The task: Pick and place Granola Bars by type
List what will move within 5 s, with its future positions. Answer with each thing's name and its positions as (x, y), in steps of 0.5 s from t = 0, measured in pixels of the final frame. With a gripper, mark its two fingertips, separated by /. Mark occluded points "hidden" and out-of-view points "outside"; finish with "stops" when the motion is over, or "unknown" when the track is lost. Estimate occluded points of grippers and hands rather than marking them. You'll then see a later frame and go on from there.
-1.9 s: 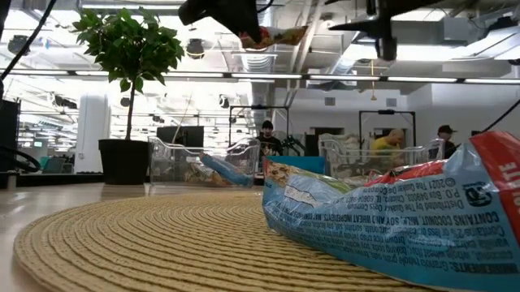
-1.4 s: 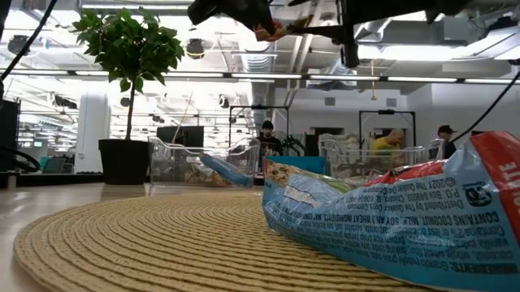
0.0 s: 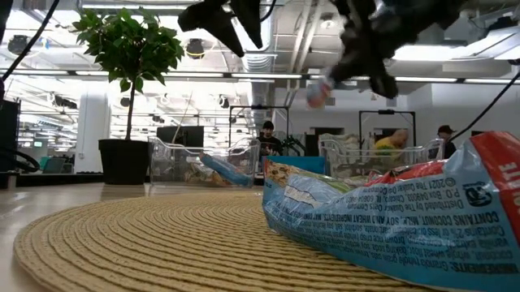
blue and red granola bar: (322, 89) hidden hidden hidden hidden (401, 181) stops
blue and red granola bar: (406, 214) (406, 214) (406, 214) (408, 215) (415, 218) (421, 220) (422, 219) (422, 219) (422, 222) (421, 226) (418, 226)
robot's left gripper: (242, 56)/(258, 48) (254, 45)/(270, 28) (267, 39)/(283, 20) (264, 16)/outside (276, 124)/(265, 109) (275, 186)/(261, 190) (327, 122)/(319, 123) (334, 149)/(321, 153) (351, 162)/(340, 166) (343, 201)/(330, 209) (324, 208)/(322, 209)
robot's right gripper: (323, 79)/(323, 79) (377, 118)/(377, 118) (379, 119)/(385, 121) (362, 69)/(365, 87) (396, 17)/(388, 48) outside/(395, 35) stops

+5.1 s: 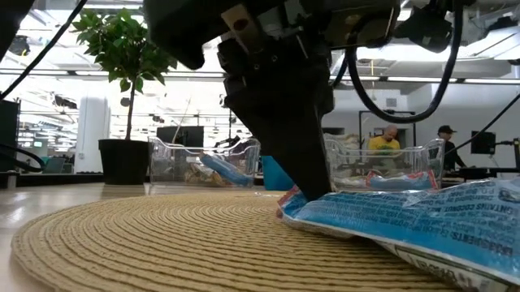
blue and red granola bar: (416, 225) (357, 124) (274, 23) hidden hidden hidden hidden (384, 119) (391, 138) (397, 156) (401, 167)
robot's left gripper: (322, 206)/(322, 206) (316, 96)/(316, 96) (252, 14)/(252, 14) outside outside outside outside outside outside outside (273, 0)/outside
robot's right gripper: outside/(394, 34) (383, 8)/(388, 43) (347, 13)/(359, 43) outside outside outside (313, 53)/(315, 56) (379, 112)/(382, 114) (378, 119)/(387, 122) (371, 77)/(381, 90) (408, 13)/(398, 42)

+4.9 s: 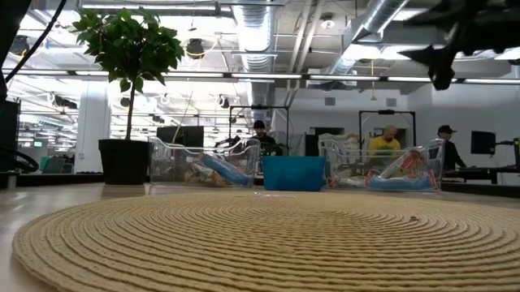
robot's left gripper: outside (267, 4)/outside (265, 5)/outside (261, 7)/outside (256, 14)/outside (197, 114)/(186, 92) (113, 113)/(91, 90) (108, 81)/(84, 59) (119, 53)/(98, 36) (117, 35)/(95, 16) (110, 50)/(86, 31)
robot's right gripper: (397, 30)/(392, 56) outside/(413, 23) (444, 37)/(423, 58) (445, 61)/(430, 74) stops

